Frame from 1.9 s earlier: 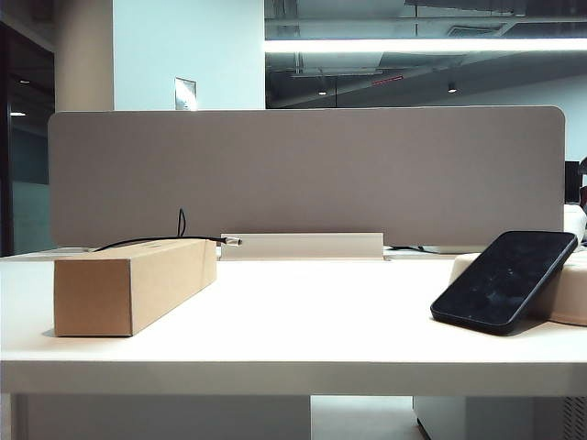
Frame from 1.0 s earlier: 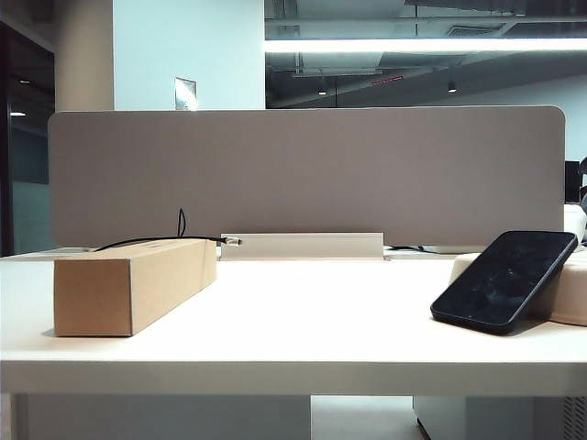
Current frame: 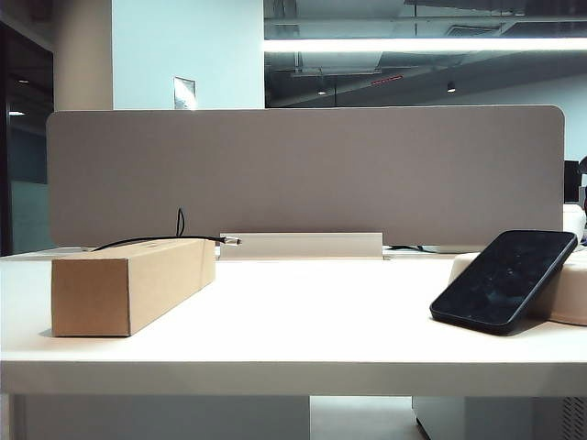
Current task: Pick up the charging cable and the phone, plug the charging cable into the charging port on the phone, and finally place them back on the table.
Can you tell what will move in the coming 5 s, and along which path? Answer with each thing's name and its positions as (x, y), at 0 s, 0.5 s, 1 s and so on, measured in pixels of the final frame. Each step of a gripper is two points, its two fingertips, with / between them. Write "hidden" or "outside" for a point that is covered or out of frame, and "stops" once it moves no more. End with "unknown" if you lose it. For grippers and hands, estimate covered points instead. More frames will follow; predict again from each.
black smartphone: (504, 282) (504, 282) (504, 282) (504, 282) (504, 282) (504, 282) (499, 273) (479, 228) (464, 180) (460, 124) (459, 104)
robot's left gripper: outside outside outside outside outside outside outside outside (81, 41)/(82, 41) (197, 120)/(198, 120) (241, 153)/(243, 155)
robot's right gripper: outside outside outside (565, 207)/outside (522, 257)/outside (468, 267)/(527, 322) (483, 289)/(508, 312) (470, 283)/(473, 287) (440, 174)/(442, 178) (444, 114)/(445, 119) (444, 115)/(446, 120)

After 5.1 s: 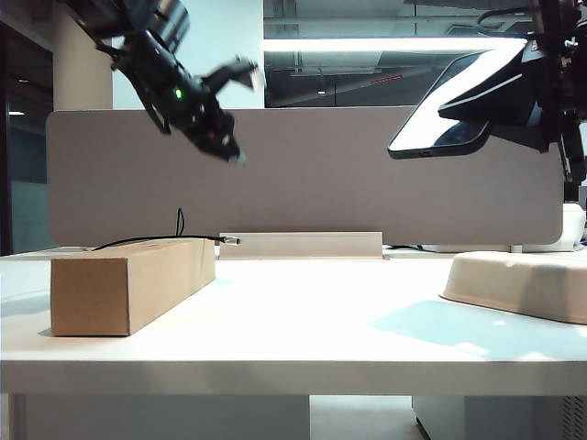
black smartphone: (459, 104) (460, 108) (460, 110) (460, 110) (460, 110) (458, 87) (450, 51) (437, 17) hidden hidden hidden
black charging cable: (169, 238) (169, 238) (168, 238) (167, 237) (173, 230) (189, 204) (199, 173) (201, 145) (202, 130) (207, 130) (213, 133)
robot's left gripper: (241, 166)/(243, 168) (235, 218)/(238, 230) (232, 231)/(232, 246) (230, 245)/(230, 254) (231, 247)/(231, 248) (270, 174)/(271, 174) (291, 109)/(292, 107) (346, 26)/(346, 23) outside outside outside
robot's right gripper: (444, 115)/(446, 120) (444, 122)/(446, 127) (443, 123)/(444, 127) (443, 123)/(444, 127) (443, 123)/(444, 128) (442, 109)/(444, 113) (443, 56)/(444, 61) outside outside outside outside

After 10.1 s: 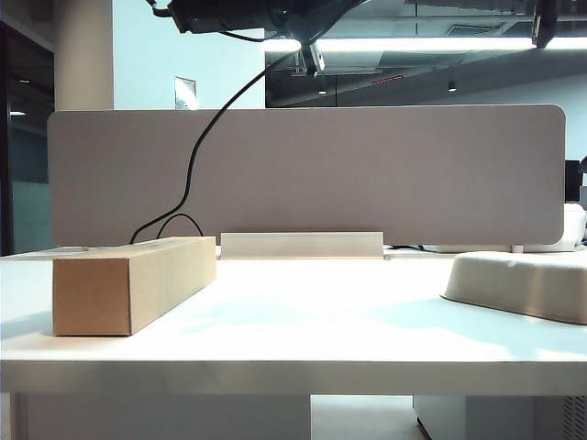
black charging cable: (208, 129) (215, 129) (212, 130) (214, 130) (214, 131) (214, 131) (213, 132) (205, 131) (153, 192) (106, 245) (106, 233)
robot's left gripper: outside outside outside outside outside outside outside outside (263, 106)/(263, 104) (198, 226)/(199, 226) (197, 258)/(198, 258)

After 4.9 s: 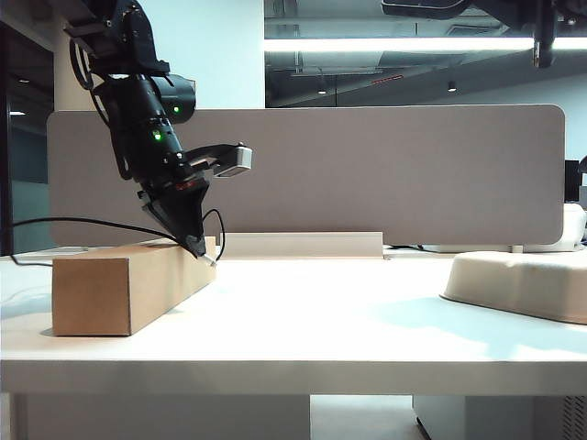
black charging cable: (106, 229) (105, 247) (105, 247) (105, 247) (105, 247) (112, 247) (144, 206) (191, 153) (208, 144) (215, 141) (216, 141)
long cardboard box: (135, 285) (121, 285) stops
robot's left gripper: (198, 255)/(199, 255) (186, 261)/(192, 262) (199, 262)/(207, 263) (201, 260)/(208, 262) (205, 260)/(210, 261) (208, 260)/(210, 261) (257, 215)/(258, 214) (357, 41)/(357, 37) outside outside outside

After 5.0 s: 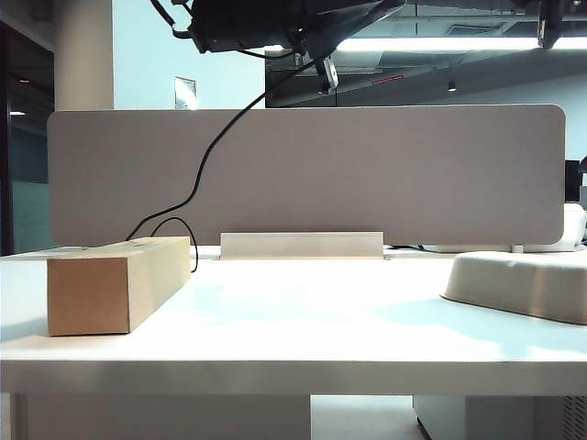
black smartphone: hidden hidden hidden (445, 2) (487, 112) (511, 212) (520, 246) (529, 278) stops
black charging cable: (216, 141) (222, 143) (225, 145) (220, 151) (257, 213) (278, 269) (288, 272) (295, 274) stops
beige paper tray: (526, 287) (526, 287) (526, 287) (526, 287) (526, 287) (526, 287) (536, 284) (546, 282) stops
robot's left gripper: outside outside outside (405, 14)/outside (309, 37)/(309, 36) (245, 44)/(245, 42) (173, 2)/(174, 1) (99, 120)/(100, 119) (92, 88)/(93, 87) (55, 112)/(57, 111) (5, 180)/(6, 180)
robot's right gripper: outside outside outside outside (478, 121)/(481, 124) (496, 220)/(499, 223) (521, 275)/(525, 278) (509, 278)/(559, 315) (521, 266)/(584, 306) (562, 160)/outside outside

